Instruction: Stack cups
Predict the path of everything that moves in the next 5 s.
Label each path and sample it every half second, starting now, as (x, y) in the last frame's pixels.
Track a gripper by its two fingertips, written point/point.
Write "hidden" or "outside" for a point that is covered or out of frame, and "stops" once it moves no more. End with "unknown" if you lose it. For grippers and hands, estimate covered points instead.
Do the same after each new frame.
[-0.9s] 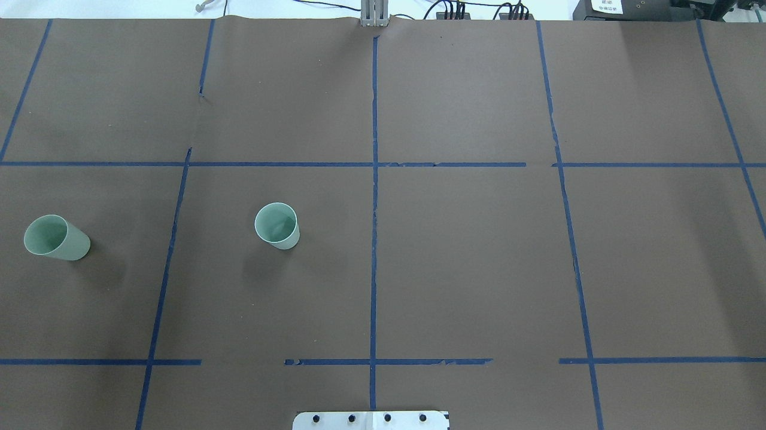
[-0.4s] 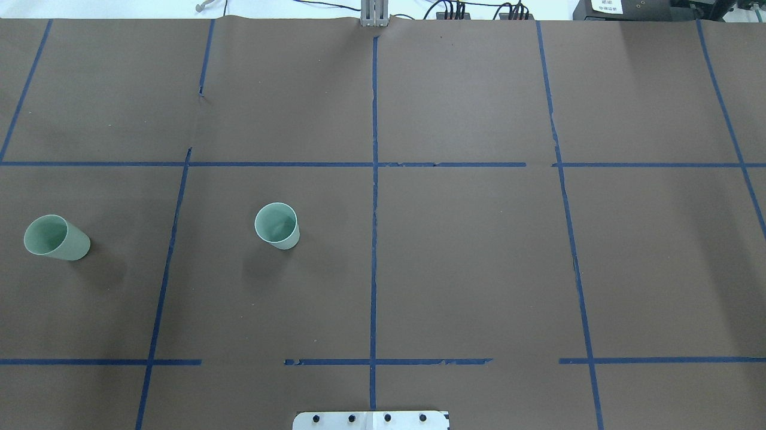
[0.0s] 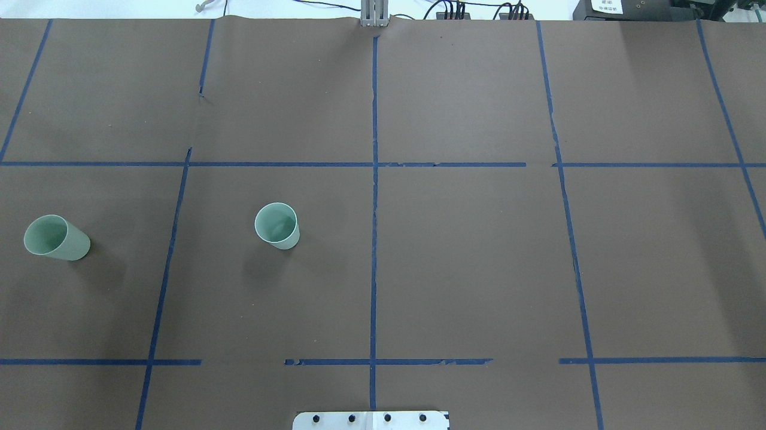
mint green cup: (56, 238) (56, 238) (56, 238) (56, 238) (56, 238) (58, 235) (70, 219) (113, 187) (207, 182) (252, 192) (266, 209)
robot's left gripper: outside outside outside outside/(45, 213) (11, 229)/(52, 230) (36, 231)/(39, 232) (44, 223)/(46, 223) (88, 179)/(89, 179) (187, 177)/(188, 176) (230, 197)/(231, 197) (243, 213)/(245, 212)

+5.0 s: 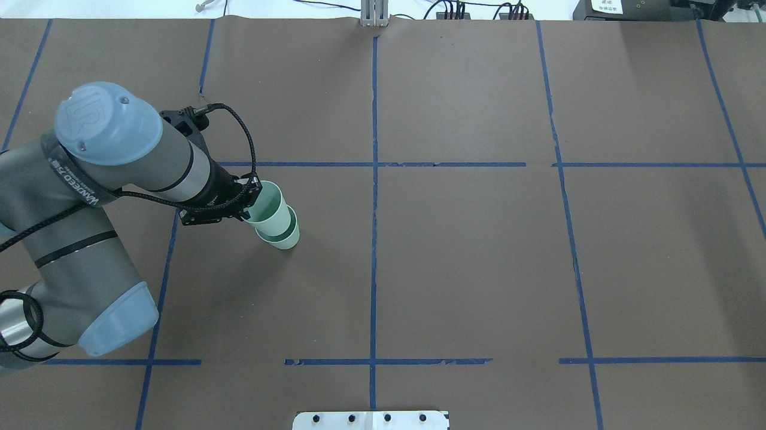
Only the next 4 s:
mint green cup: (266, 209) (274, 221) stops
robot's left gripper: (243, 213)/(245, 212) (236, 218)/(254, 209) (206, 218)/(253, 199) (87, 192)/(136, 190) outside outside outside stops

